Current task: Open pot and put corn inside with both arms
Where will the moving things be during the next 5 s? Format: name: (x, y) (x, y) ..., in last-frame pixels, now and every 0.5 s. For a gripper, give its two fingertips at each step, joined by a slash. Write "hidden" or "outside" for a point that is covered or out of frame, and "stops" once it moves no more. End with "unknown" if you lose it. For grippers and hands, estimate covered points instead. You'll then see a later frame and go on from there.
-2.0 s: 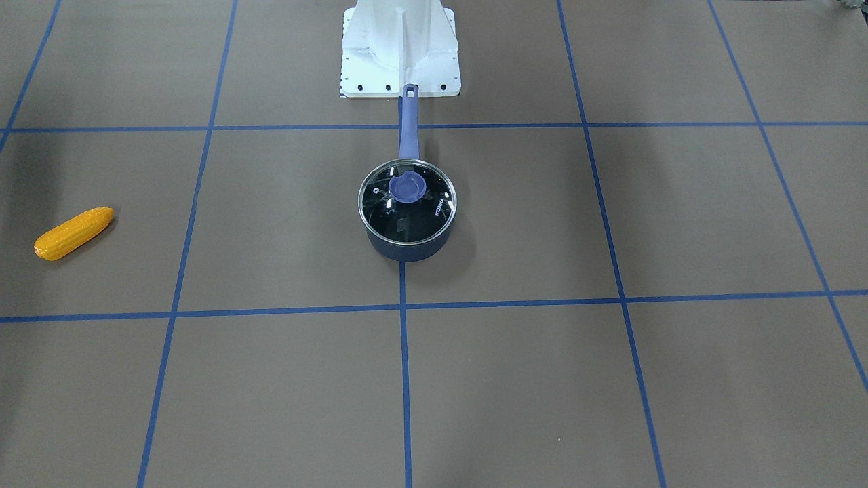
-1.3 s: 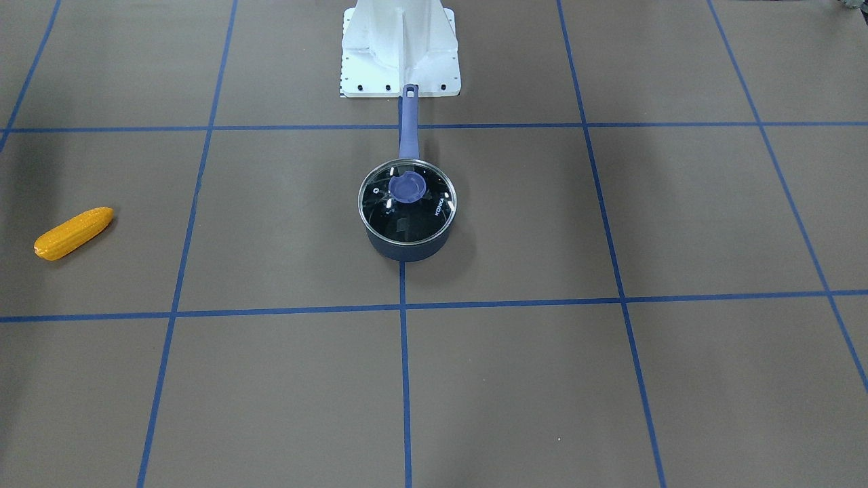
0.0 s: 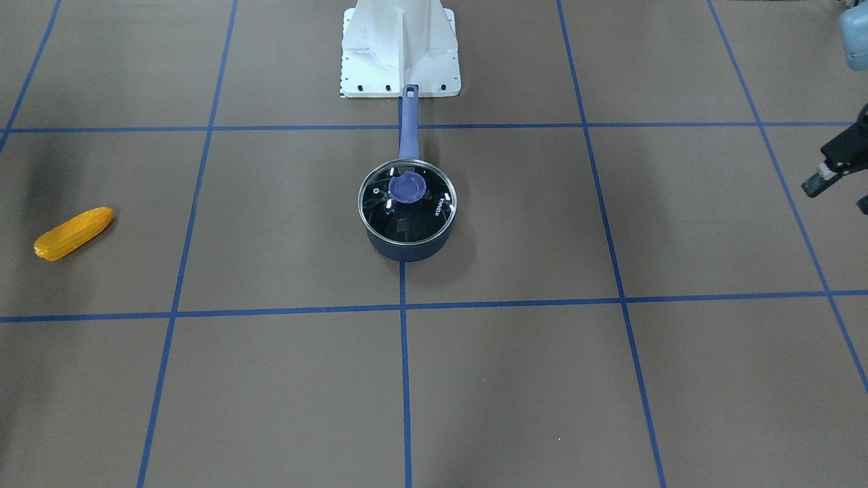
robot's left gripper: (863, 208)/(809, 191) (726, 213)/(671, 200) (612, 198)/(554, 191) (518, 191)/(461, 187) (473, 194)/(418, 191) (446, 197)/(394, 195) (440, 196)/(390, 194) (442, 198)/(392, 197) stops
robot's right gripper: outside outside (25, 221)/outside (54, 227)/(13, 209) (68, 243)/(27, 226) (71, 243)/(30, 225) (78, 242)/(37, 225) (83, 244)/(42, 227) (88, 250)/(50, 234) (92, 250)/(57, 236) (92, 249)/(65, 239)

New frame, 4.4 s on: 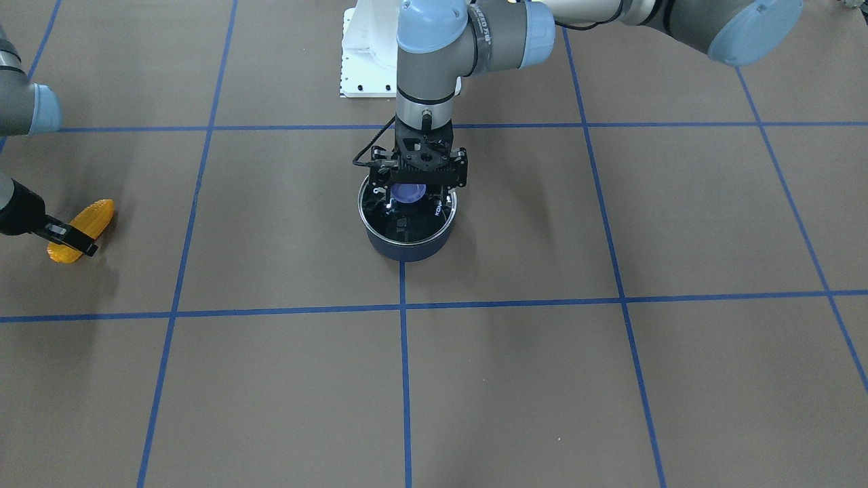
yellow corn cob: (81, 230) (84, 230) (87, 229) (90, 228) (91, 226) (94, 226) (99, 227) (128, 224) (215, 211) (299, 199) (369, 187)
glass lid with blue knob: (407, 201) (407, 201) (407, 201) (407, 201) (407, 201) (415, 199) (427, 198) (461, 199) (552, 206) (638, 213) (693, 215)
robot's left gripper: (443, 200)/(394, 199) (443, 201)/(394, 200) (443, 201)/(395, 200) (443, 203)/(396, 202) (438, 198)/(391, 196) (433, 197)/(395, 195) (427, 190)/(392, 188) (479, 190)/(443, 185) (569, 203)/(533, 195) (670, 212)/(635, 202) (720, 217)/(687, 206)
robot's right gripper: (92, 250)/(56, 236) (92, 249)/(64, 238) (90, 249)/(71, 241) (97, 242)/(78, 235) (95, 241)/(77, 235) (94, 242)/(75, 235) (88, 247)/(70, 239) (115, 247)/(95, 237) (207, 239)/(187, 226) (307, 220)/(286, 208) (378, 209)/(356, 198)

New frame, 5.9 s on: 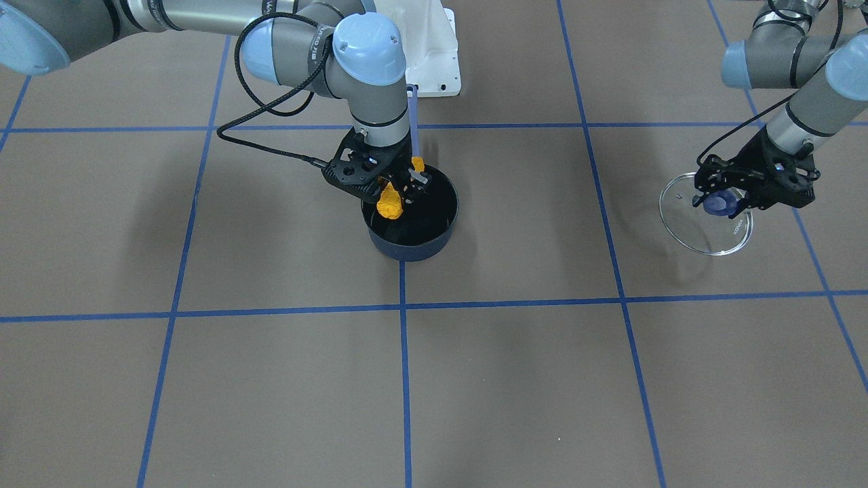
yellow corn cob: (400, 188) (401, 194) (401, 200) (400, 205) (401, 210) (409, 214) (417, 219) stops
glass lid with blue knob: (705, 213) (705, 213) (704, 214) (704, 214) (704, 216) (703, 222) (702, 229) (700, 233) (698, 236) stops
robot's left gripper: (730, 215)/(698, 204) (728, 216)/(696, 205) (728, 216)/(695, 206) (728, 216)/(695, 206) (727, 216)/(695, 206) (727, 223)/(695, 213) (725, 232)/(693, 223) (723, 237)/(692, 227) (722, 238)/(691, 227) (724, 238)/(689, 226) (728, 234)/(684, 219)
robot's right gripper: (402, 207)/(381, 197) (405, 212)/(384, 202) (406, 216)/(386, 206) (403, 226)/(382, 216) (405, 230)/(381, 219) (420, 232)/(376, 213) (424, 237)/(379, 217) (425, 242)/(378, 223) (424, 252)/(376, 233) (415, 262)/(366, 243) (385, 278)/(336, 260)

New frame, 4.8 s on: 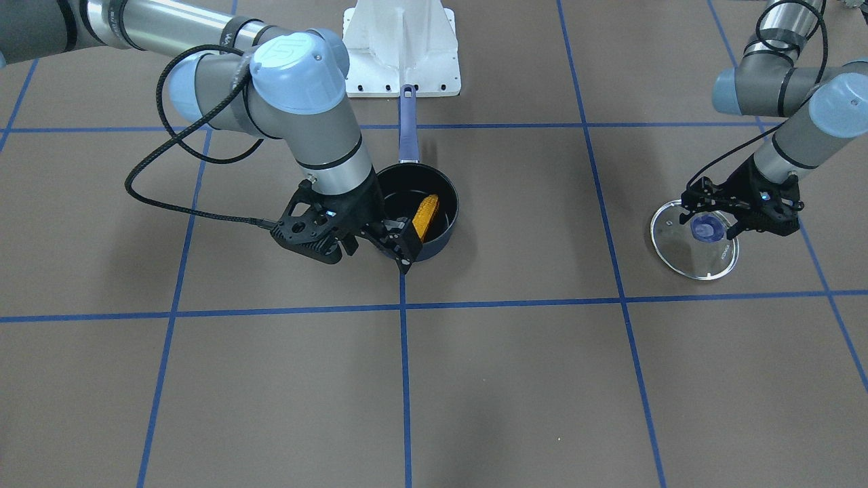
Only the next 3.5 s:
robot's left gripper: (727, 237)/(685, 223) (763, 231)/(718, 214) outside/(826, 208) outside outside outside outside outside
robot's right gripper: (403, 270)/(355, 252) (282, 307)/(231, 291) (59, 319)/(4, 313) outside outside outside outside outside

